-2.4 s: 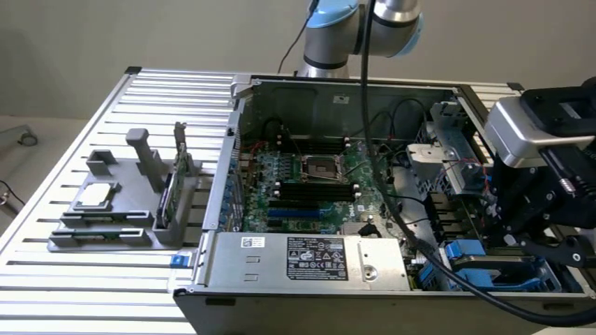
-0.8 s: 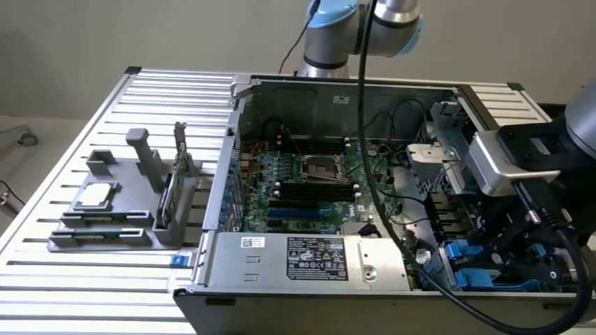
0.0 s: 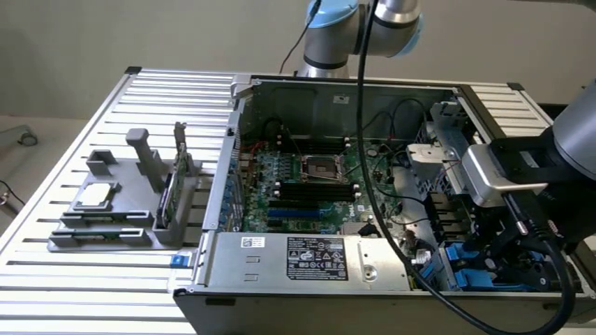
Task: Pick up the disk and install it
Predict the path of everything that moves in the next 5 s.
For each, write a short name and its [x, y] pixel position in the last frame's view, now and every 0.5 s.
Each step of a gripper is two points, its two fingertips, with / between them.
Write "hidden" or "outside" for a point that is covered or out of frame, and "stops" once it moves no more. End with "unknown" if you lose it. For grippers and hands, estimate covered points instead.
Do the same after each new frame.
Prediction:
gripper: [468, 253]/[474, 268] [468, 253]/[474, 268] [471, 251]/[477, 266] [479, 243]/[486, 258] [487, 234]/[495, 250] [493, 230]/[500, 246] stops

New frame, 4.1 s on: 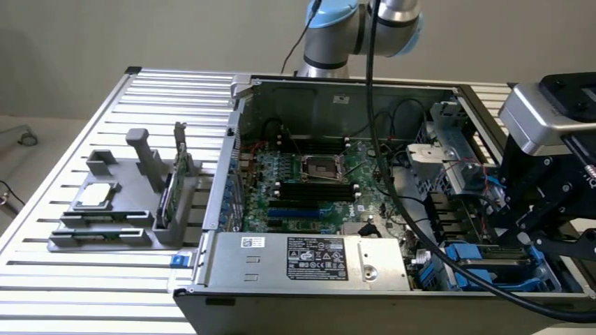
gripper: [493, 230]/[501, 246] [493, 230]/[501, 246] [495, 230]/[501, 246] [496, 230]/[501, 246] [498, 231]/[501, 246] [500, 231]/[502, 246] [501, 231]/[502, 246] [503, 232]/[502, 246] [505, 233]/[502, 246] stops

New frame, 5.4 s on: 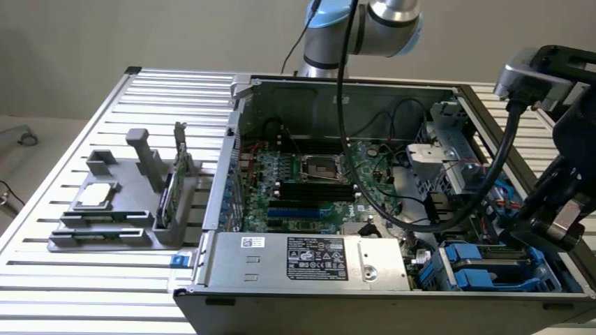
gripper: [509, 235]/[503, 247] [511, 236]/[504, 247] [513, 237]/[504, 247] [514, 238]/[504, 247] [516, 240]/[504, 247] [517, 241]/[505, 248] [518, 242]/[505, 248] [519, 244]/[505, 248] [521, 245]/[505, 248] stops

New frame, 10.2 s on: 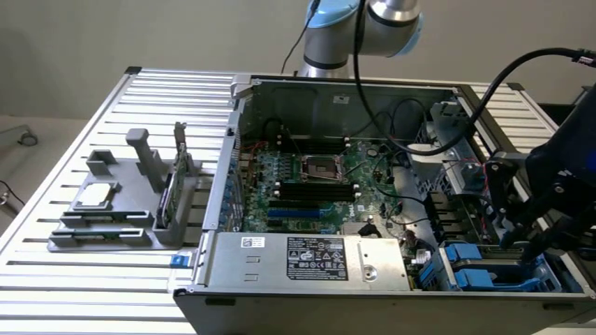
gripper: [519, 257]/[501, 247] [518, 254]/[501, 243] [518, 251]/[501, 239] [519, 248]/[503, 236] [522, 247]/[506, 235] [524, 246]/[509, 234] [527, 246]/[513, 234] stops

